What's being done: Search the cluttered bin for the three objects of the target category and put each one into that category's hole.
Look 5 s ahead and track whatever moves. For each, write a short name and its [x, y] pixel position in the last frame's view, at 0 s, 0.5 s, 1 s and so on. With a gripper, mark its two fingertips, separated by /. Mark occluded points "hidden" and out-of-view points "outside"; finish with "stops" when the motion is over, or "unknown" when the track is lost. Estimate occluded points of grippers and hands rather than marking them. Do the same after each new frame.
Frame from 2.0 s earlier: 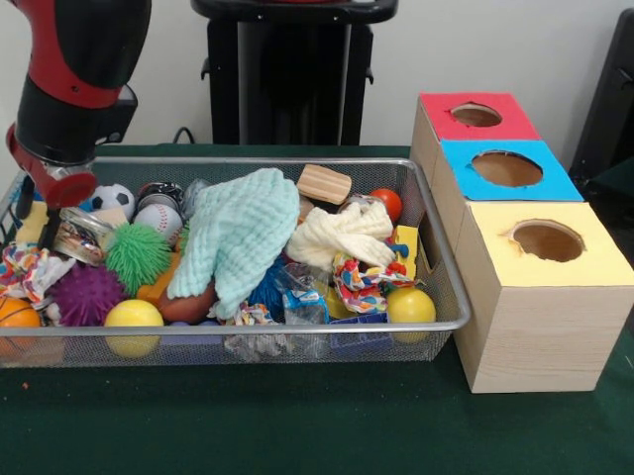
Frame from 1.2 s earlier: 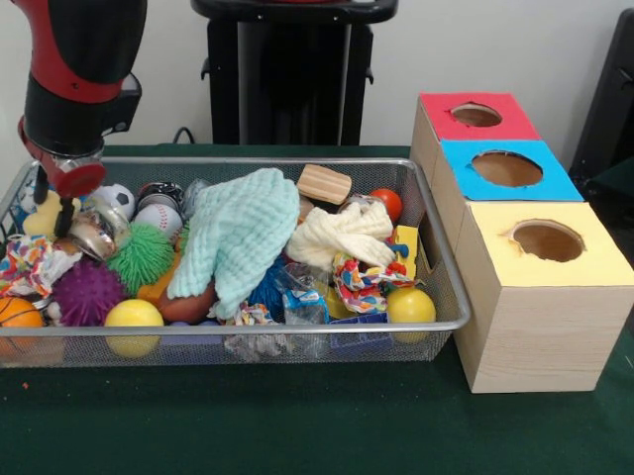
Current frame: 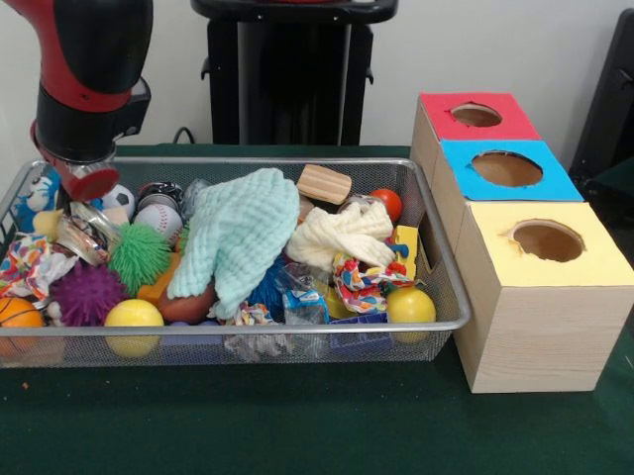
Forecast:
yellow plush duck: [57, 221] [66, 215] [87, 198] [145, 163] [196, 165] [274, 136] [335, 90] [357, 79] [379, 87] [438, 95] [498, 96]
gripper: [57, 215]/[57, 215] [60, 215]/[60, 215] [88, 186]/[88, 186] [144, 150]/[144, 150] [191, 158]/[191, 158] [279, 132]/[279, 132] [339, 78]/[339, 78] [351, 68]/[351, 68] [373, 76]/[373, 76] [442, 91]/[442, 91] [497, 89]/[497, 89]

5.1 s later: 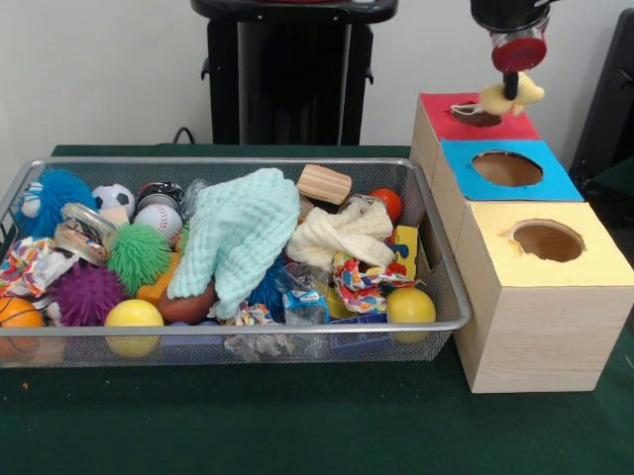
yellow plush duck: [510, 96] [483, 100] [472, 104] [474, 108] [474, 111] [471, 111] [470, 109] [471, 104] [465, 106] [454, 114] [454, 114]
gripper: [506, 89]/[506, 89] [482, 93]/[482, 93] [465, 95]/[465, 95] [469, 104]/[469, 104] [470, 118]/[468, 108] [466, 127]/[460, 102] [463, 125]/[457, 100] [461, 124]/[453, 101] [458, 110]/[447, 89] [438, 81]/[424, 65] [411, 73]/[396, 60]

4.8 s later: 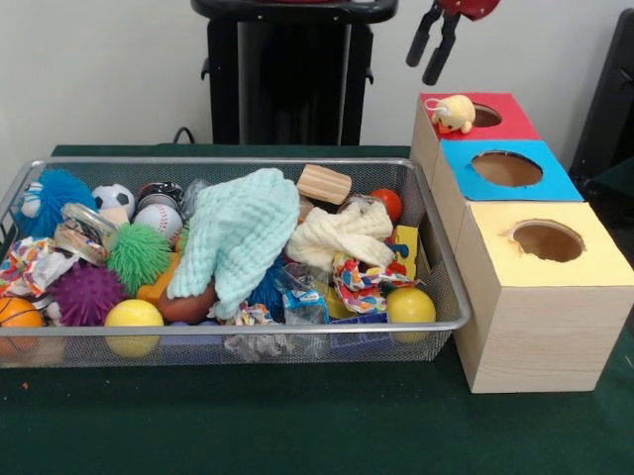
gripper: [419, 75]/[405, 61] [405, 76]/[389, 62] [369, 116]/[356, 99] [344, 189]/[328, 174] [355, 200]/[338, 186] [378, 162]/[355, 149] [364, 154]/[339, 142] [373, 155]/[346, 144] [402, 147]/[373, 137] [415, 144]/[385, 135] [467, 137]/[436, 128]

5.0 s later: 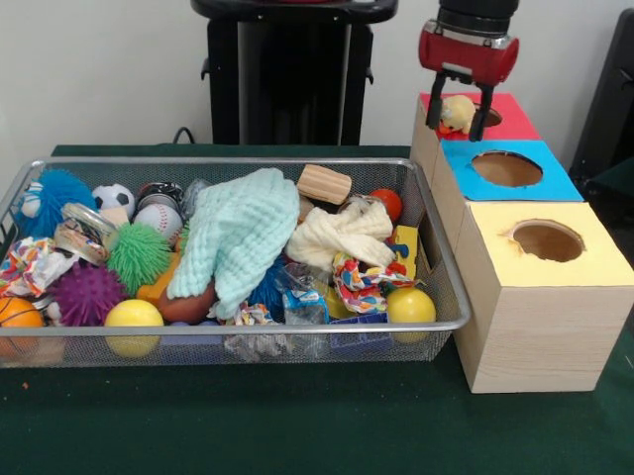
yellow plush duck: [455, 114] [462, 112] [458, 113] [458, 113] [469, 111] [468, 110] [464, 111] [466, 111] [467, 111] [469, 111] [474, 111]
gripper: [467, 137]/[436, 128] [466, 139]/[436, 129] [447, 138]/[418, 126] [448, 132]/[420, 120] [476, 123]/[447, 112] [472, 125]/[444, 113] [465, 132]/[439, 119] [467, 132]/[443, 118] [468, 132]/[444, 118] [468, 132]/[446, 118] [469, 132]/[450, 117]

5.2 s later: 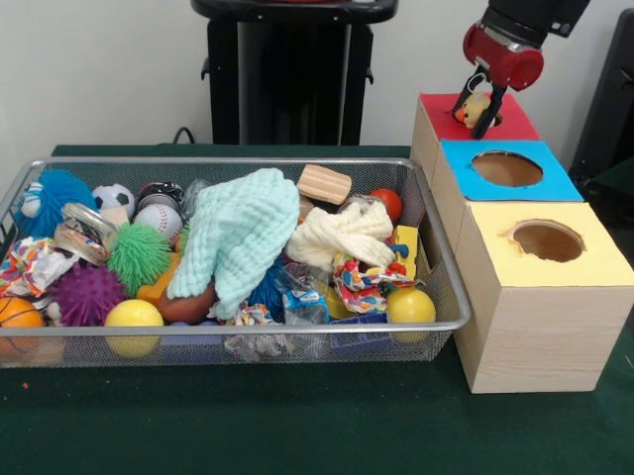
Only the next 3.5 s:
gripper: [470, 131]/[456, 117] [472, 131]/[465, 119] [470, 112]/[468, 97] [471, 38]/[474, 17] [446, 65]/[445, 45] [311, 163]/[294, 147] [260, 179]/[236, 164] [278, 184]/[252, 170]

